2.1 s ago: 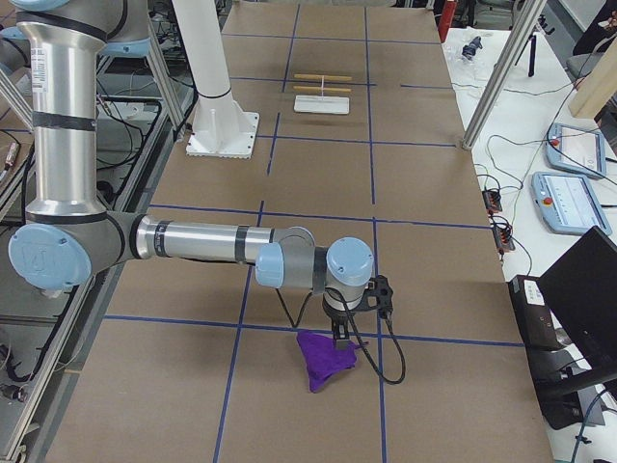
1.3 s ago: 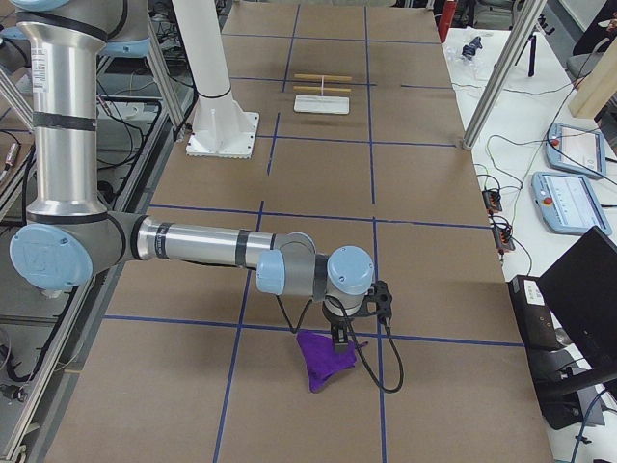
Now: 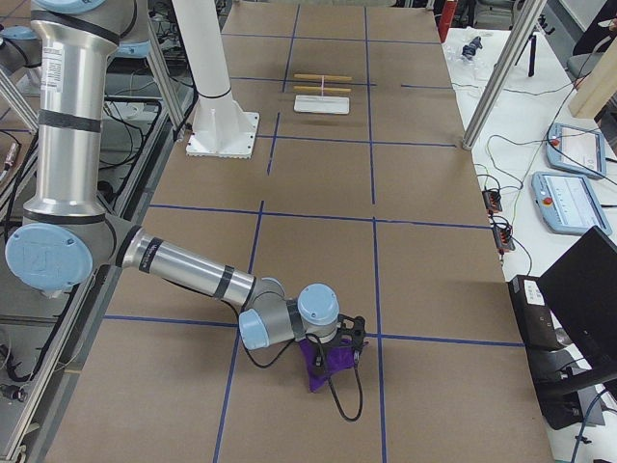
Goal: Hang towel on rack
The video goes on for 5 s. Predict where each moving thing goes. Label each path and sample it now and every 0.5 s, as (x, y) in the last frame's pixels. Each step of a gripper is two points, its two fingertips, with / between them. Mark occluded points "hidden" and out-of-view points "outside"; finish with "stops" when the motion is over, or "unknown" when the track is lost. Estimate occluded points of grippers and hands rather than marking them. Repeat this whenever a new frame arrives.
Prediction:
purple towel: (325, 359) (325, 359) (334, 342) (362, 288) (390, 234) (384, 164) (367, 108) (353, 89) (347, 81) (345, 77) (344, 76)
robot's left gripper: outside/(345, 4) outside/(346, 4) outside/(346, 3) outside/(346, 3) outside/(354, 1) outside/(368, 4) (375, 21)/(371, 22) (369, 45)/(369, 39) (353, 61)/(356, 52) (350, 65)/(352, 56) (349, 66)/(350, 59)
robot's right gripper: (326, 334)/(321, 366) (322, 341)/(317, 372) (326, 345)/(324, 357) (348, 326)/(348, 331) (384, 244)/(385, 248) (382, 151)/(384, 155) (356, 102)/(358, 105) (343, 81)/(344, 84) (337, 75)/(339, 78) stops

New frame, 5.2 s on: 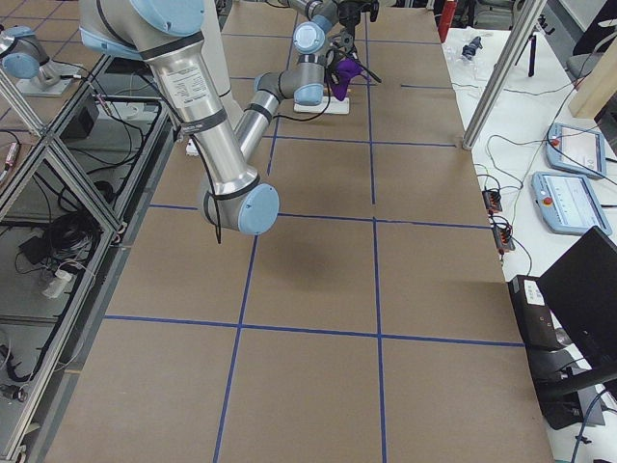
purple towel: (344, 76) (344, 76) (344, 76) (343, 74) (341, 70) (340, 70) (340, 79) (340, 88) (346, 83) (346, 81) (337, 87)
robot's left gripper: (349, 66)/(350, 59) (348, 65)/(349, 60) (346, 65)/(347, 60) (345, 65)/(345, 61) (345, 65)/(345, 61) (344, 63)/(344, 63) (344, 63)/(344, 63) (344, 61)/(344, 61) (347, 50)/(347, 50) (358, 55)/(357, 55) (349, 64)/(349, 64)
robot's right gripper: (334, 73)/(335, 76) (334, 73)/(335, 76) (333, 73)/(335, 76) (332, 70)/(334, 74) (330, 67)/(331, 70) (329, 67)/(331, 70) (328, 65)/(332, 73) (325, 61)/(334, 84) (346, 81)/(350, 104) (356, 127)/(361, 147) (357, 177)/(368, 196)

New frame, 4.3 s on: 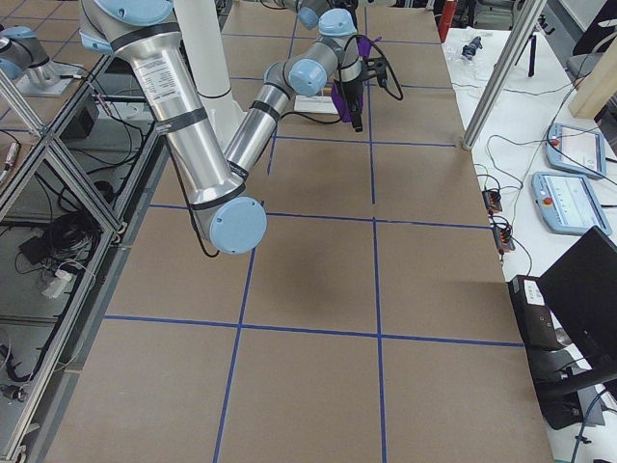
purple towel: (349, 79) (340, 85) (333, 87) (328, 83) (323, 79) (324, 80) (325, 80) (326, 82) (325, 86) stops
robot's left gripper: (357, 47)/(357, 47) (353, 66)/(353, 66) (336, 53)/(336, 53) (327, 48)/(327, 48) (330, 46)/(330, 46) (334, 46)/(334, 46) (338, 54)/(338, 54) (337, 53)/(336, 58) (339, 46)/(335, 55) (349, 28)/(343, 39) (354, 10)/(348, 21)
robot's right gripper: (356, 111)/(359, 131) (357, 158)/(366, 177) (352, 213)/(364, 237) (344, 242)/(356, 269) (344, 247)/(354, 276) (344, 248)/(352, 278) (347, 245)/(355, 276) (346, 247)/(354, 278) (344, 254)/(351, 285) (346, 267)/(353, 300) (348, 286)/(352, 321)

